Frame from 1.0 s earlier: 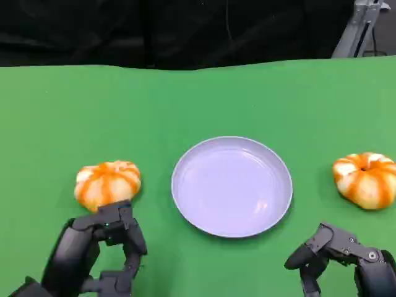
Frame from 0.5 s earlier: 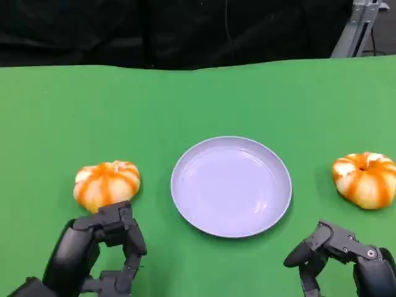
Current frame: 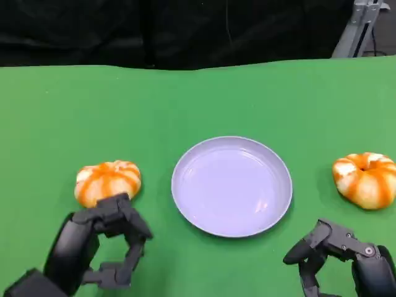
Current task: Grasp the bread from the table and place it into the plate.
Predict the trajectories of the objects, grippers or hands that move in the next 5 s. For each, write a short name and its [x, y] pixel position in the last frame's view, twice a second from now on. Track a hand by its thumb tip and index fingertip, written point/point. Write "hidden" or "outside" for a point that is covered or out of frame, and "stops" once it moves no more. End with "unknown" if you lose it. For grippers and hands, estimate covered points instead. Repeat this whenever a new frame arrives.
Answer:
orange striped bread: [108, 187] [108, 187] [108, 187] [108, 187] [107, 187] [107, 187] [108, 164] [132, 148] [191, 155] [211, 167] [219, 179]
left robot hand: [136, 238]/[152, 237] [149, 234]/[156, 176] [136, 223]/[139, 144] [124, 214]/[134, 147] [119, 207]/[133, 158] [118, 202]/[134, 166] [127, 177]/[137, 153] [151, 163]/[161, 142] [210, 172]/[223, 152] [223, 185]/[238, 152] [222, 197]/[239, 148]

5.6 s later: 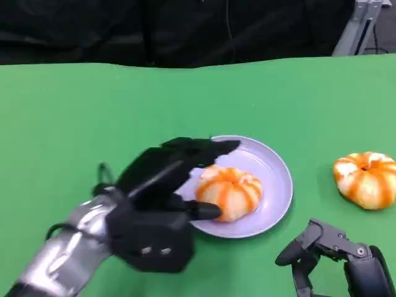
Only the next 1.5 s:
left robot hand: [221, 212]/[241, 143] [178, 226]/[192, 182] [146, 253]/[160, 238] [136, 263]/[148, 250]
right robot hand: [295, 259]/[275, 264] [297, 260]/[277, 265] [302, 261]/[282, 265] [304, 262]/[284, 267]

